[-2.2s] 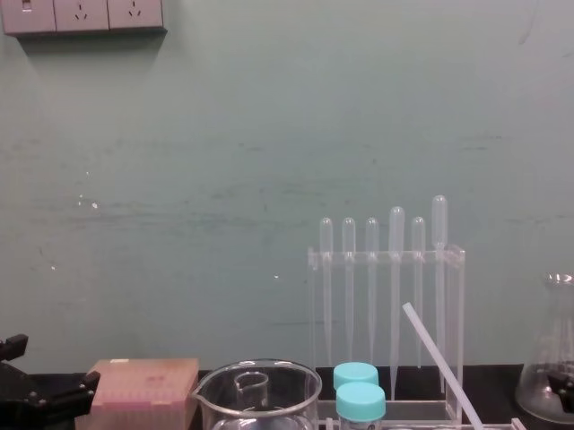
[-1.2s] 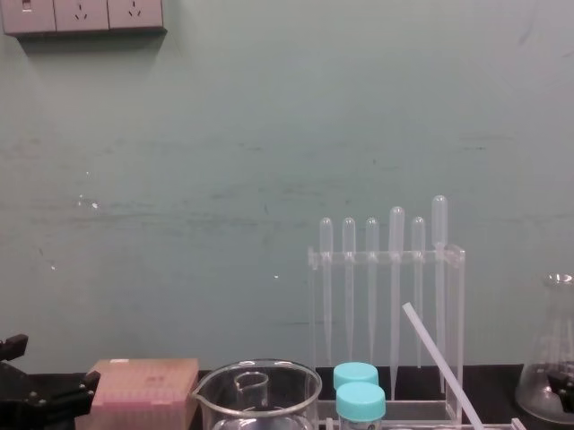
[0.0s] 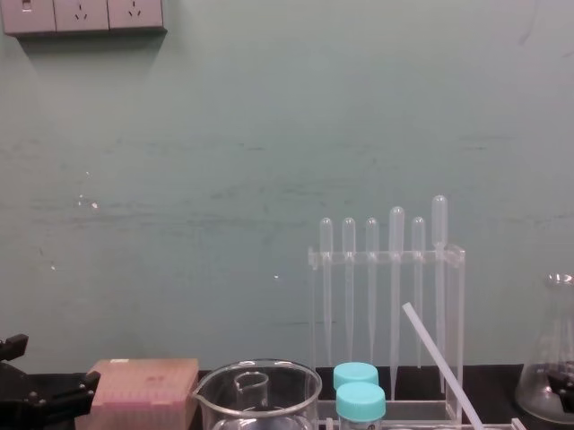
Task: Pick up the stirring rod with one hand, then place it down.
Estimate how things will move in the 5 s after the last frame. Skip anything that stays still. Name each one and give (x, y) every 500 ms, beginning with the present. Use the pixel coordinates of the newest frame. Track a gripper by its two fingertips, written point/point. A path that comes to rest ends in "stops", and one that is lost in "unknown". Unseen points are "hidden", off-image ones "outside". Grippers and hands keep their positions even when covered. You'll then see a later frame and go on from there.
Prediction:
white stirring rod: (467, 408) (467, 408) (467, 408) (467, 408) (467, 408) (467, 408) (467, 408) (469, 408) (473, 407) (470, 401) (464, 351)
right gripper: (552, 378)/(572, 338) (512, 353)/(549, 306) (473, 328)/(524, 274) (438, 322)/(494, 273) (410, 346)/(458, 319) (401, 356)/(442, 339) (403, 356)/(439, 341) (413, 353)/(438, 343) (423, 351)/(439, 346) (421, 342)/(437, 339) (420, 288)/(435, 284)

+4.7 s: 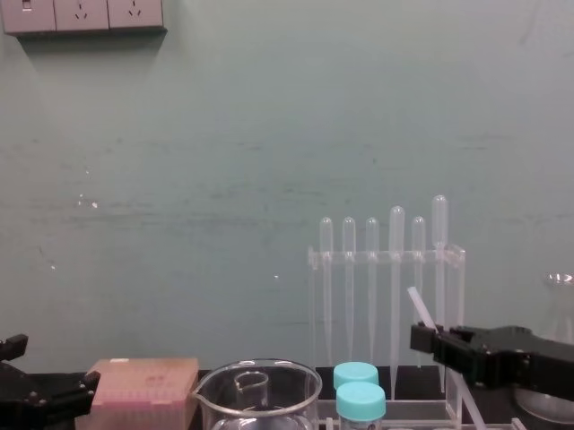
white stirring rod: (466, 397) (463, 320) (467, 263) (489, 285) (491, 290) stops
right gripper: (419, 337)/(434, 334) (421, 256)/(436, 251) (430, 195)/(444, 189) (454, 215)/(467, 209) stops

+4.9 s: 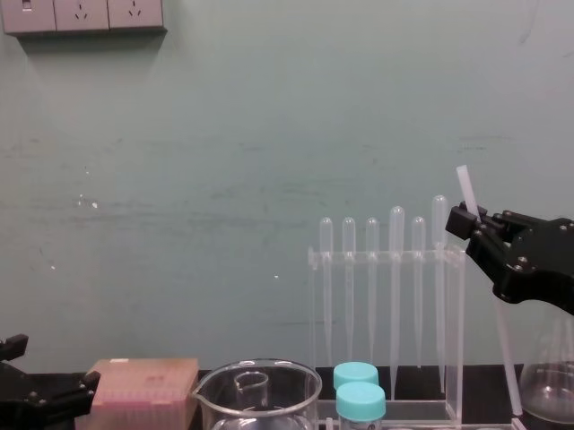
white stirring rod: (490, 290) (490, 289) (480, 297) (465, 310) (465, 333) (465, 357) (467, 385) (468, 396) (468, 408) stops
right gripper: (455, 219)/(468, 213) (453, 219)/(466, 212) (439, 227)/(453, 219) (425, 243)/(439, 235) (426, 267)/(439, 260) (427, 290)/(439, 285) (422, 321)/(436, 316) (418, 326)/(434, 317) (407, 328)/(434, 312) (403, 312)/(446, 289) (461, 308)/(517, 287)

